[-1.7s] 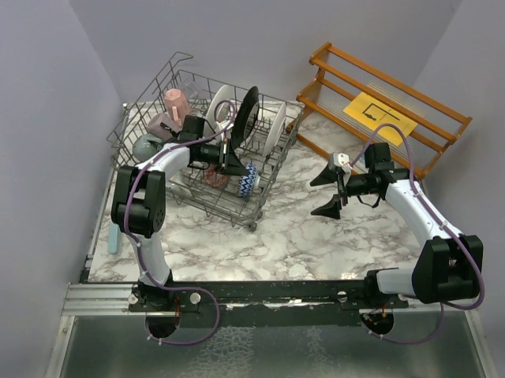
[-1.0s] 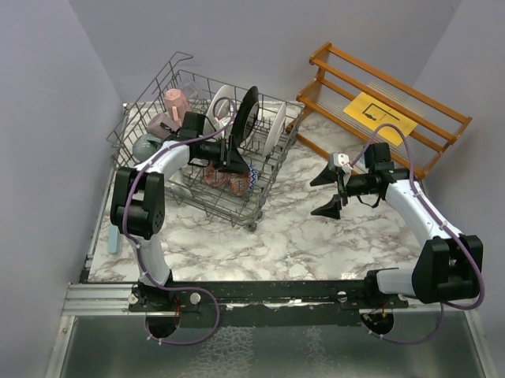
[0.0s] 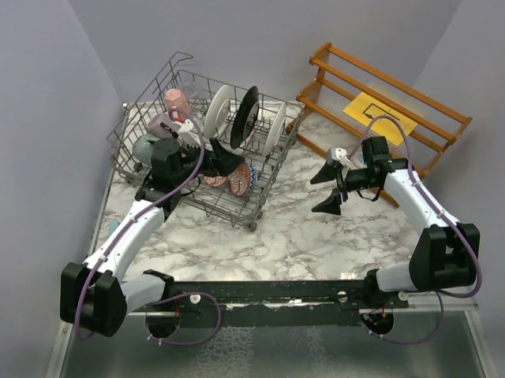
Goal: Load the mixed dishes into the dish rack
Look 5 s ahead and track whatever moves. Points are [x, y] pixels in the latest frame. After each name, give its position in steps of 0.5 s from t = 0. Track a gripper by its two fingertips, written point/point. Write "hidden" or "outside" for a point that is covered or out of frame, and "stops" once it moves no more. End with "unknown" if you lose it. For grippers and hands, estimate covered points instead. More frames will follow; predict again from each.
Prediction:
white patterned bowl with pink interior: [216, 175] [216, 175] [216, 175] [216, 175] [217, 173] [221, 164] [220, 154] [216, 148] [215, 146] [212, 147] [217, 149]
robot's left gripper: [228, 157]/[244, 158] [226, 167]/[242, 167] [219, 162]/[231, 161] [225, 164]/[234, 163] [230, 164]/[230, 164] [230, 161]/[230, 161] [221, 148]/[222, 148] [214, 142]/[215, 142] [216, 143]/[216, 143] [208, 145]/[208, 145] [213, 145]/[213, 145]

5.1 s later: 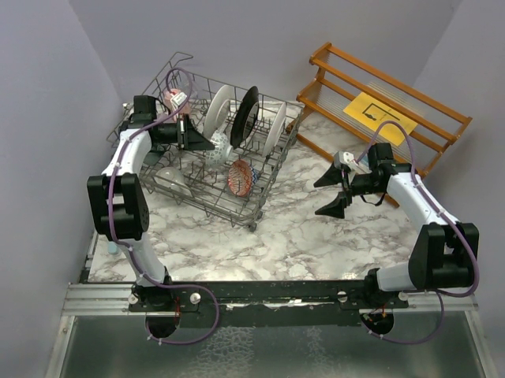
white patterned bowl with pink interior: [219, 150] [219, 154] [216, 158] [216, 164] [215, 168] [215, 169] [215, 169] [215, 169] hidden hidden hidden
robot's left gripper: [214, 145]/[214, 145] [214, 148]/[214, 148] [213, 152]/[213, 152] [214, 155]/[214, 155] [214, 156]/[215, 154] [207, 151]/[212, 148] [187, 148]/[207, 145] [228, 152]/[245, 145] [238, 165]/[250, 162] [248, 173]/[256, 171] [254, 173]/[256, 172]

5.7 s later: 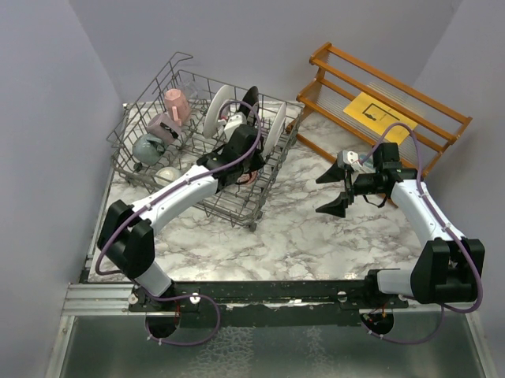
blue zigzag bowl with red interior: [246, 169] [240, 155] [238, 153] [241, 157] [240, 163] [240, 163] [239, 166] [238, 170] [239, 177] stops
robot's left gripper: [260, 160]/[261, 159] [256, 149]/[257, 149] [239, 149]/[240, 149] [244, 159]/[244, 159] [241, 159]/[241, 159] [239, 160]/[239, 160] [237, 163]/[237, 163] [236, 167]/[236, 167] [235, 168]/[236, 167] [229, 158]/[233, 157] [199, 139]/[220, 144]

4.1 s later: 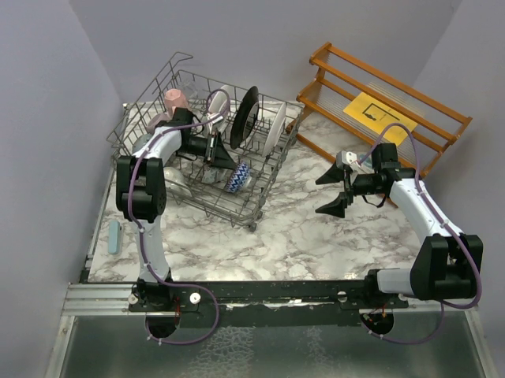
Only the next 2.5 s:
robot's left gripper: [235, 166]/[236, 165] [226, 156]/[231, 155] [191, 133]/[213, 135] [151, 73]/[181, 75] [154, 70]/[185, 74] [167, 79]/[195, 82]
robot's right gripper: [316, 210]/[316, 182] [316, 210]/[316, 182] [320, 185]/[327, 158] [343, 102]/[369, 70] [351, 87]/[380, 55] [356, 80]/[388, 53]

